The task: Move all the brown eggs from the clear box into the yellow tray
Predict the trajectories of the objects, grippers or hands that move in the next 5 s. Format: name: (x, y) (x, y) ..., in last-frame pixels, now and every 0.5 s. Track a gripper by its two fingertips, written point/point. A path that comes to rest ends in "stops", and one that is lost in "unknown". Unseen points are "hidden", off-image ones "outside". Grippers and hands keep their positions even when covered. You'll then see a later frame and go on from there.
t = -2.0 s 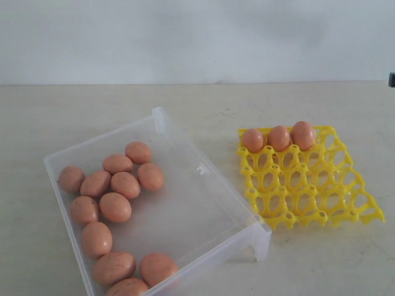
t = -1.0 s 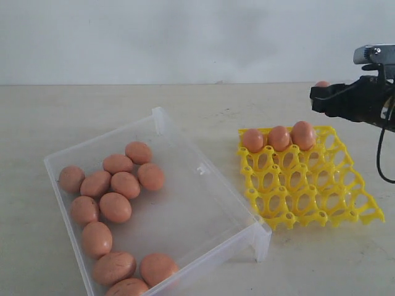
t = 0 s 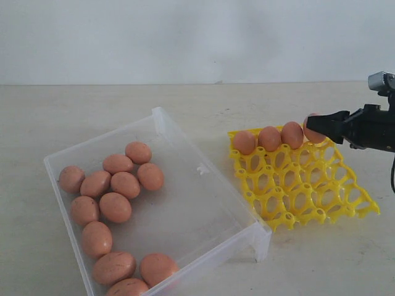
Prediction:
robot's right gripper: (309, 123)/(322, 123) (313, 128)/(326, 126) (314, 125)/(328, 123) (314, 91)/(330, 94) (182, 99)/(182, 99) (74, 178)/(74, 177) (226, 124)/(226, 124) (158, 166)/(164, 159) (130, 161)/(151, 146) (138, 183)/(157, 169) (137, 176)/(155, 163)

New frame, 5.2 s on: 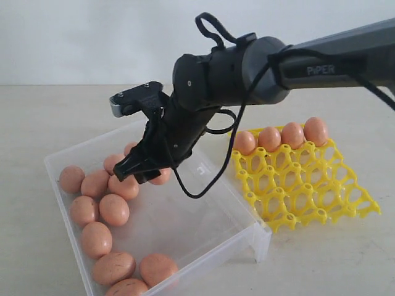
brown egg: (157, 171) (234, 117) hidden hidden hidden (249, 152) (246, 148) (246, 149) (246, 151) (249, 157) (251, 159)
robot's right gripper: (139, 178)/(159, 166) (218, 110)/(245, 104) (377, 36)/outside (243, 119)/(258, 109) (236, 149)/(251, 142) (232, 144)/(245, 134) (233, 150)/(246, 138) (233, 151)/(246, 138) (233, 154)/(245, 141) (232, 159)/(249, 141) (233, 105)/(254, 89)

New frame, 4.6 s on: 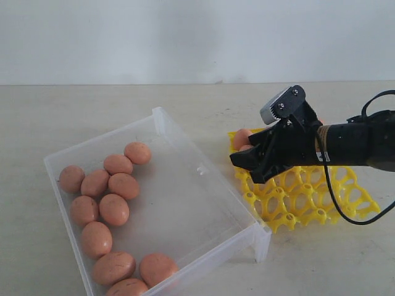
robot's right gripper: (232, 158)/(249, 141) (237, 88)/(255, 77) (251, 142)/(252, 142) (251, 188)/(252, 188) (249, 177)/(249, 177) (261, 170)/(261, 170) (254, 155)/(254, 155) (230, 111)/(230, 111) (289, 75)/(290, 75) outside (300, 53)/(300, 53)

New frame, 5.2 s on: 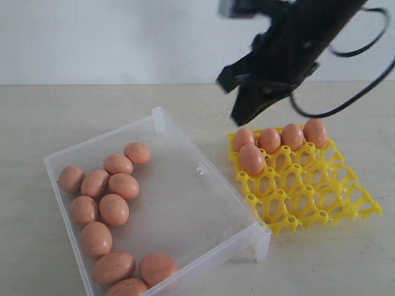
brown egg: (159, 270) (159, 270) (162, 268) (166, 265) (181, 249) (234, 182) (286, 116) (281, 130) (276, 143) (277, 147) (277, 154)
robot's right gripper: (231, 123)/(231, 123) (145, 240)/(148, 229) (144, 258)/(157, 232) (147, 279)/(161, 254) (148, 265)/(161, 242) (189, 113)/(213, 105) (286, 85)/(310, 85) (261, 135)/(273, 131) (263, 139)/(275, 129) (265, 146)/(276, 134) (262, 152)/(276, 140)

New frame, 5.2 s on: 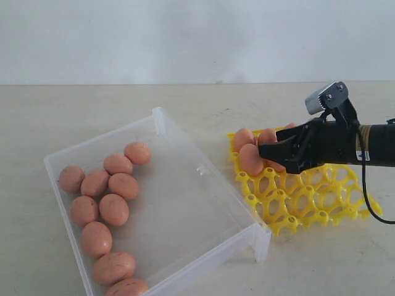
brown egg: (114, 210) (114, 210) (114, 210) (114, 210) (114, 210) (114, 210) (114, 210) (116, 212) (120, 215) (114, 202) hidden
robot's right gripper: (260, 150)/(276, 137) (158, 146)/(160, 145) (128, 132)/(128, 131) (263, 142)/(263, 142) (182, 184)/(189, 173) (122, 209)/(141, 186) (104, 206)/(127, 188) (95, 218)/(119, 201) (106, 235)/(125, 217) (80, 185)/(105, 175) (190, 109)/(217, 107)

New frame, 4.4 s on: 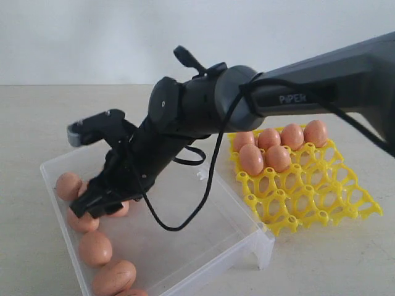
brown egg: (114, 202) hidden hidden hidden (318, 64) (301, 130) (303, 135) (305, 140) (306, 144) (306, 142) (305, 150)
robot's right gripper: (92, 210)/(114, 195) (151, 127)/(178, 125) (353, 29)/(382, 35) outside (284, 113)/(298, 94) (295, 127)/(307, 120) (307, 126)/(322, 120) (292, 144)/(306, 137) (293, 145)/(308, 141) (295, 140)/(309, 136) (290, 130)/(311, 125)

